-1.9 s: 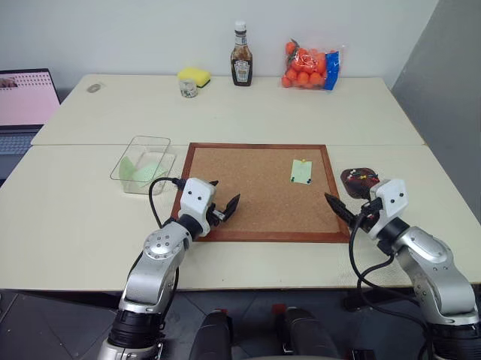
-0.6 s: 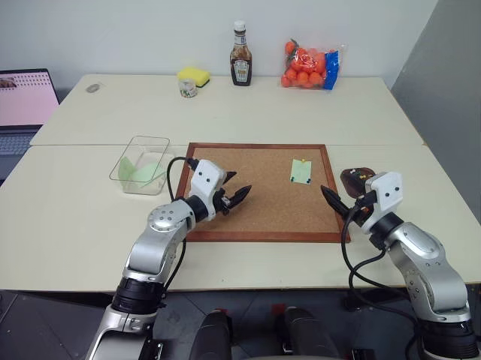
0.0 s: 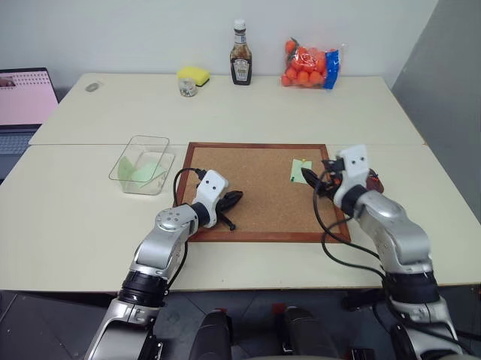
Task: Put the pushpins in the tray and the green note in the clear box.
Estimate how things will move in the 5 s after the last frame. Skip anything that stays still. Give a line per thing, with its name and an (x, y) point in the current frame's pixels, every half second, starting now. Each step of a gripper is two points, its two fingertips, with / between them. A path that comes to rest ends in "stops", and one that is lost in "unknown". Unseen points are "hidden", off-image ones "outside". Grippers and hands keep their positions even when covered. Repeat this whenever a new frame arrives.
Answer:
right gripper: (301, 168)/(325, 160) (294, 166)/(315, 158) (296, 163)/(309, 158) (300, 161)/(307, 159) (303, 155)/(306, 154) (313, 147)/(316, 146) (362, 167)/(365, 166) (368, 179)/(371, 177) (360, 184)/(373, 178) (348, 185)/(369, 176) (330, 176)/(353, 169)

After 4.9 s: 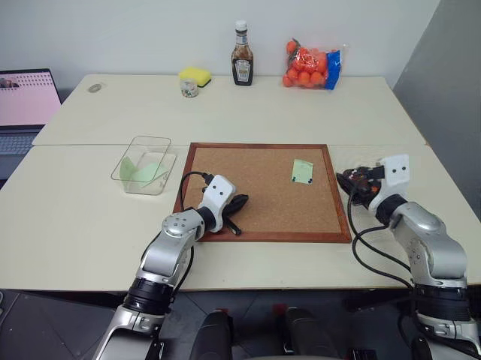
right gripper: (336, 174)/(359, 167) (307, 183)/(329, 176) (304, 183)/(318, 178) (307, 181)/(312, 178) (308, 178)/(311, 177) (312, 166)/(315, 165) (367, 178)/(370, 177) (365, 181)/(372, 178) (364, 183)/(374, 178) (361, 181)/(377, 175) (326, 181)/(341, 175)

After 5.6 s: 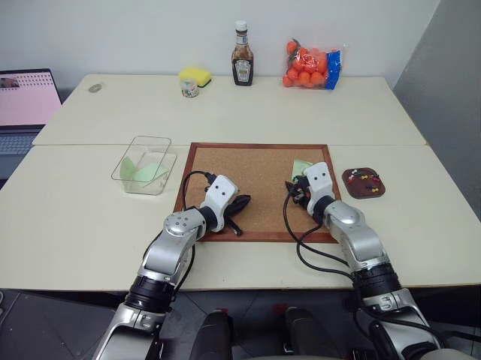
green pushpin: (293, 178) (294, 178) (295, 170) (301, 166) (287, 177) (280, 178) (276, 178) (276, 176) (277, 170) (292, 160) hidden
green note: (302, 171) (303, 171) (303, 164) (310, 159) (293, 170) (288, 170) (285, 169) (284, 167) (283, 165) (278, 171) (277, 169)
left gripper: (249, 196)/(251, 198) (249, 196)/(251, 198) (249, 196)/(251, 198) (250, 192)/(253, 195) (258, 177)/(265, 182) (276, 164)/(281, 167) (283, 158)/(288, 161) (280, 159)/(283, 161) (276, 159)/(279, 161) (272, 160)/(274, 162) (273, 157)/(275, 159)
right gripper: (285, 182)/(298, 176) (291, 179)/(296, 176) (293, 171)/(296, 168) (300, 167)/(303, 165) (286, 179)/(288, 176) (279, 180)/(281, 177) (276, 180)/(278, 177) (275, 178)/(277, 175) (276, 171)/(279, 168) (291, 162)/(293, 159) (345, 174)/(348, 172)

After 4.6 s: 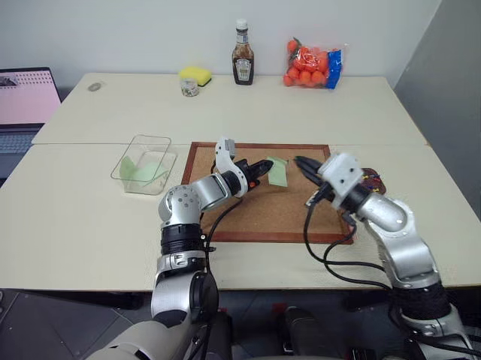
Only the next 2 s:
green note: (277, 172) (277, 168) (277, 166) (223, 157) (154, 145)
left gripper: (271, 160)/(274, 163) (273, 156)/(275, 158) (274, 154)/(275, 156) (219, 146)/(221, 148) (150, 136)/(153, 137)
right gripper: (294, 160)/(296, 157) (358, 178)/(361, 175) (352, 181)/(365, 175) (307, 180)/(324, 163) (255, 176)/(271, 150)

